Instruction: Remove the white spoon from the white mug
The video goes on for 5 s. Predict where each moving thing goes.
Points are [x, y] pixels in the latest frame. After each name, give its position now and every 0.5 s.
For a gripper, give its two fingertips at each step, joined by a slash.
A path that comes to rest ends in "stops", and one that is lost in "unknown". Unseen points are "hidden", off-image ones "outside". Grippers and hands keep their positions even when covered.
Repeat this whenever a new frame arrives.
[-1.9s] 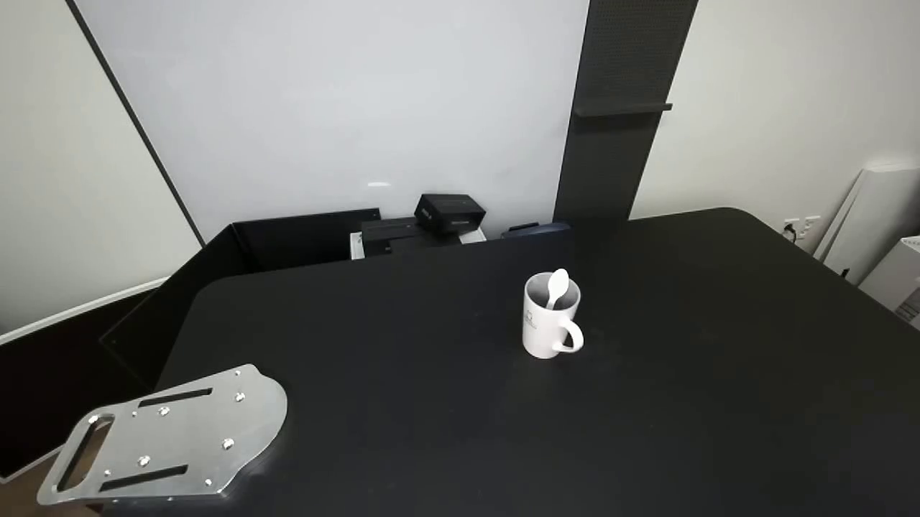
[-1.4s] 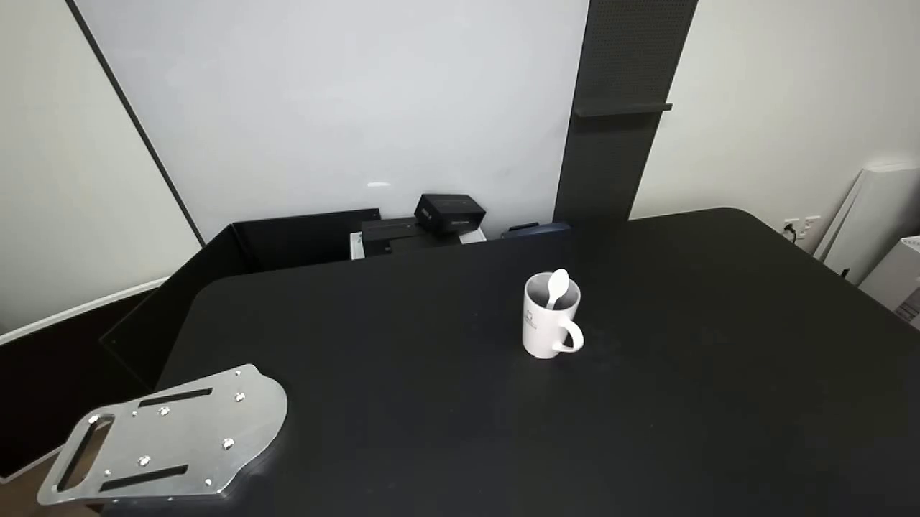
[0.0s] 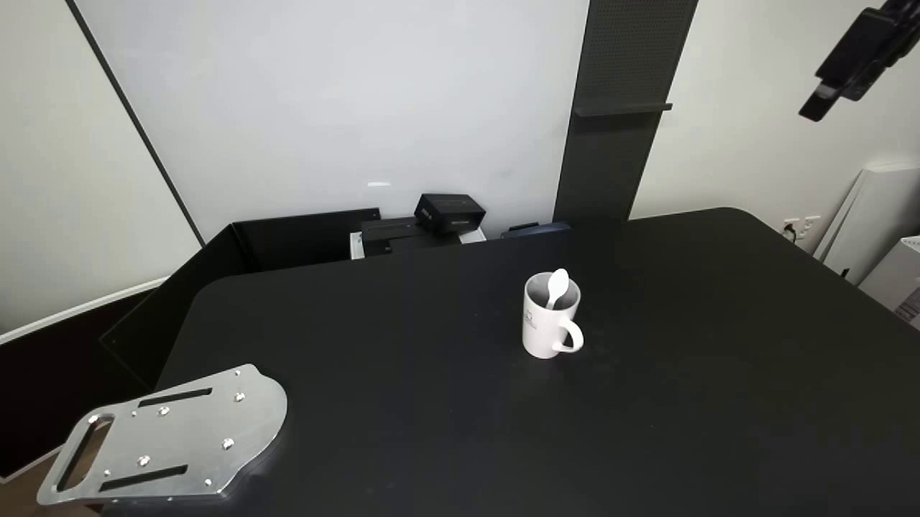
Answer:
gripper: [844, 95]/[808, 114] [740, 115]/[710, 132] [674, 146]/[652, 163] [641, 172]/[627, 190] [623, 189]/[614, 208] [622, 187]/[613, 207] [638, 203]/[631, 225] [637, 206]/[629, 229] [625, 204]/[617, 228] [608, 212]/[599, 235] [587, 226]/[578, 250]

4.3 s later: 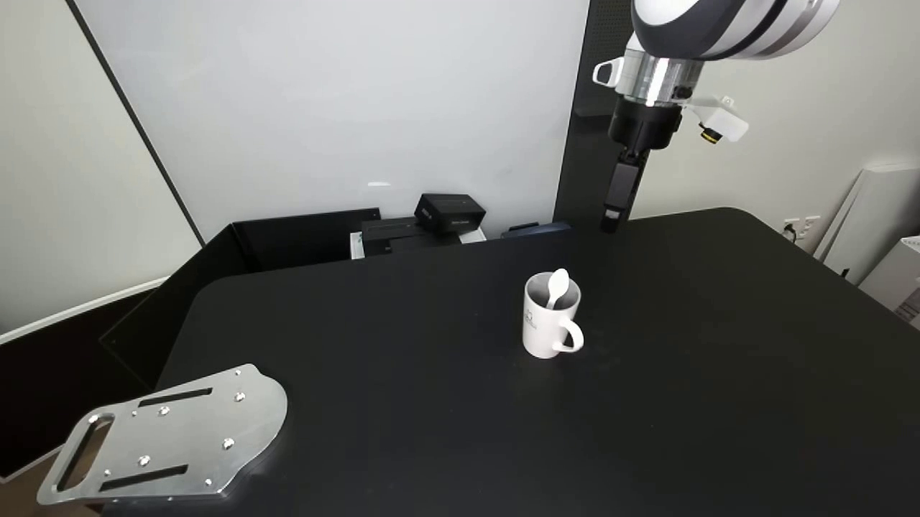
white plastic spoon: [551, 304] [551, 304] [551, 304] [551, 304] [551, 304] [551, 304] [551, 304] [550, 303] [546, 286] [543, 268] [545, 235]
gripper: [616, 208]/[607, 230] [596, 219]/[587, 242] [582, 232]/[573, 257] [579, 237]/[569, 262] [576, 241]/[565, 267] [574, 244]/[562, 269] [570, 253]/[561, 274] [565, 266]/[562, 274] [564, 267]/[563, 269] [556, 238]/[555, 240] [554, 197]/[554, 199]

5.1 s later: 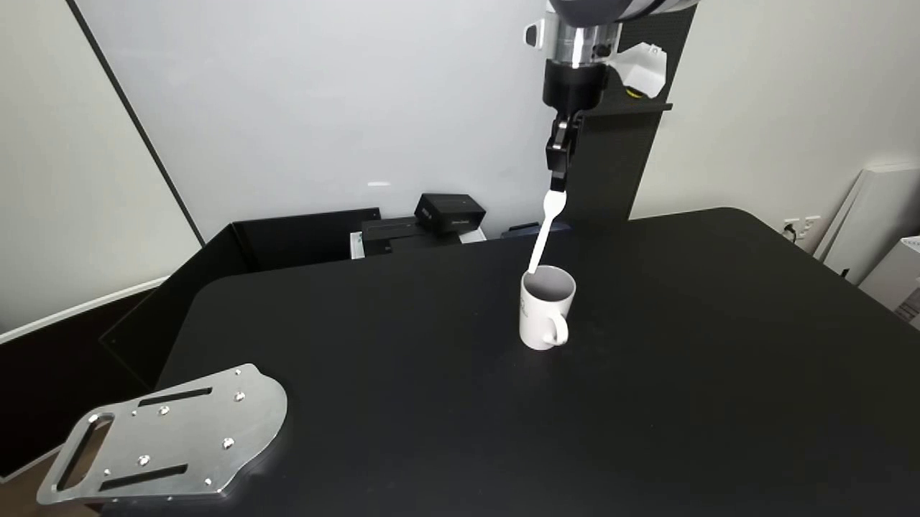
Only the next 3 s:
white plastic spoon: [546, 225] [598, 203] [666, 217] [693, 245] [719, 273] [728, 301] [727, 331]
gripper: [558, 188]/[558, 189] [609, 163]/[608, 164] [678, 178]/[678, 179] [727, 206]/[726, 206] [744, 244]/[744, 245] [752, 276]/[751, 276] [749, 271]/[744, 274]

